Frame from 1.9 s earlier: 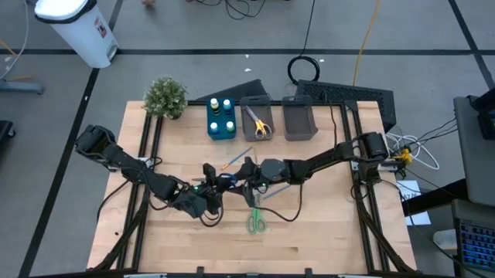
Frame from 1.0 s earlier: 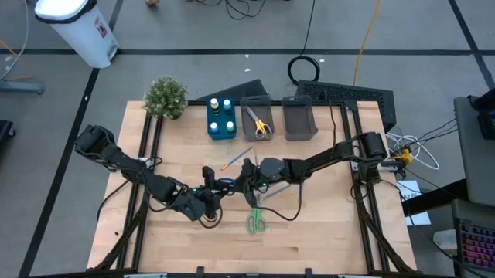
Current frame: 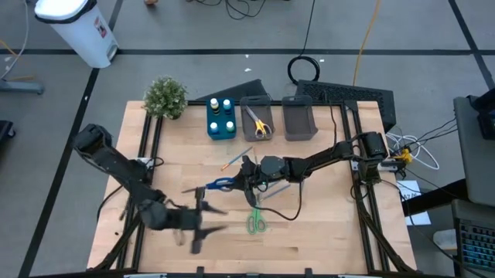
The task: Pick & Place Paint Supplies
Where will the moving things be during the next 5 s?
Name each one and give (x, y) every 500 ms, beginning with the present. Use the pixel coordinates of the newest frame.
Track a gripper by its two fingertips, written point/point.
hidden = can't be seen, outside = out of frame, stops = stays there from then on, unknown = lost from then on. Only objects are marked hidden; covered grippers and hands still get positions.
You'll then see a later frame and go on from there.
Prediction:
robot's left gripper: (228, 215)/(228, 228) (199, 266)/(187, 276) (203, 262)/(191, 273) (203, 262)/(191, 273) (204, 263)/(192, 273) (204, 263)/(193, 273) (204, 263)/(193, 273) (204, 263)/(193, 273) (179, 275)/outside outside outside

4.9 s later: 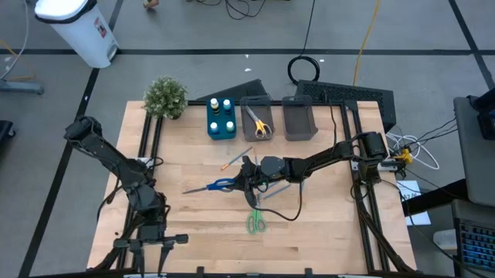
blue scissors: (210, 186) (210, 186) (218, 178) (253, 130) (262, 116) (260, 116) (258, 120) stops
robot's left gripper: outside outside (170, 271)/(154, 274) (186, 258)/(172, 263) (197, 251)/(183, 258) (199, 249)/(186, 255) (207, 240)/(195, 246) (213, 231)/(202, 238) (225, 219)/(215, 229) (235, 203)/(229, 214) (235, 202)/(230, 213)
robot's right gripper: (226, 186)/(226, 185) (226, 186)/(226, 185) (232, 178)/(232, 177) (260, 127)/(260, 126) (266, 115)/(266, 114) (267, 118)/(268, 116) (265, 124)/(265, 117) (261, 125)/(264, 117) (260, 165)/(259, 157) (278, 193)/(276, 185) (300, 206)/(297, 199)

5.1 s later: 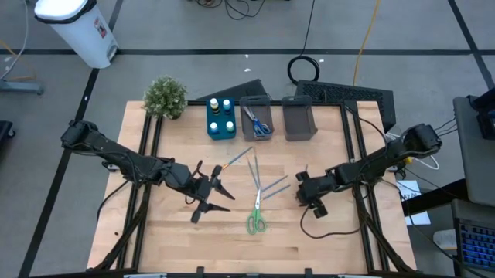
robot's right gripper: (299, 206)/(296, 199) (299, 202)/(298, 199) (296, 199)/(296, 199) (283, 196)/(283, 196) (281, 181)/(281, 181) (276, 201)/(274, 194) (276, 202)/(275, 197) (278, 197)/(278, 197) (272, 196)/(272, 196) (270, 184)/(270, 184) (274, 139)/(274, 139)

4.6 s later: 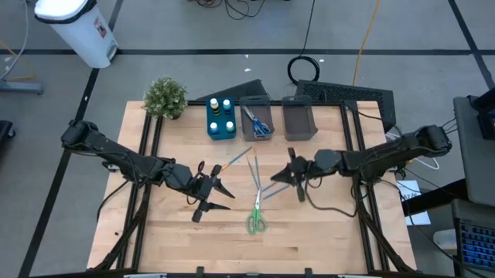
green scissors: (257, 214) (257, 214) (257, 214) (257, 214) (257, 214) (257, 214) (257, 214) (257, 214) (257, 214) (252, 212) (233, 210)
robot's left gripper: (235, 198)/(231, 209) (235, 198)/(231, 209) (235, 198)/(231, 209) (235, 198)/(231, 209) (235, 198)/(231, 209) (235, 198)/(231, 209) (235, 198)/(231, 209) (248, 204)/(245, 215) (255, 216)/(252, 226) (244, 220)/(243, 229) (227, 220)/(227, 229)
robot's right gripper: (271, 178)/(271, 178) (276, 128)/(276, 128) (292, 96)/(292, 96) (288, 103)/(288, 103) (287, 104)/(288, 103) (280, 108)/(284, 104) (263, 141)/(264, 135) (269, 199)/(267, 192) (266, 198)/(265, 190) stops

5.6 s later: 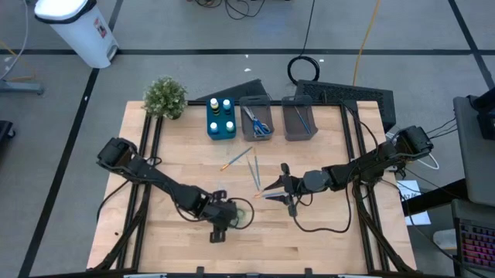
green scissors: (228, 206) hidden hidden hidden (202, 205) (201, 204) (200, 205) (200, 206) (200, 208) (202, 209) (205, 211)
robot's left gripper: (231, 217)/(231, 226) (236, 224)/(234, 234) (210, 228)/(210, 237) (197, 214)/(203, 221) (197, 217)/(205, 221) (196, 218)/(204, 222) (196, 225)/(205, 227) (198, 220)/(207, 221) (190, 218)/(199, 219) (193, 216)/(201, 219) (196, 215)/(199, 218)

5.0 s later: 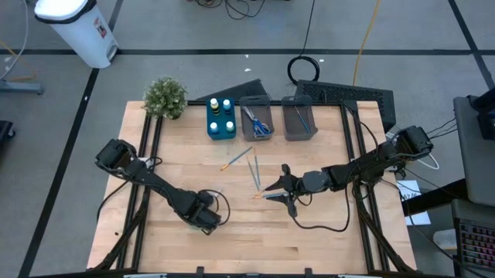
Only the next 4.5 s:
green scissors: (205, 211) hidden (225, 161) (238, 135) (247, 127) (253, 133) (256, 137) (259, 140) stops
robot's left gripper: (196, 215)/(199, 218) (200, 207)/(203, 210) (223, 165)/(226, 168) (237, 138)/(240, 141) (239, 125)/(242, 128) (248, 137)/(251, 140) (244, 139)/(247, 142) (247, 142)/(250, 145) (249, 147)/(255, 155) (245, 159)/(250, 174)
robot's right gripper: (266, 198)/(265, 191) (266, 198)/(265, 191) (263, 179)/(264, 172) (258, 148)/(261, 140) (251, 128)/(254, 119) (248, 144)/(250, 135) (248, 144)/(249, 137) (248, 143)/(249, 138) stops

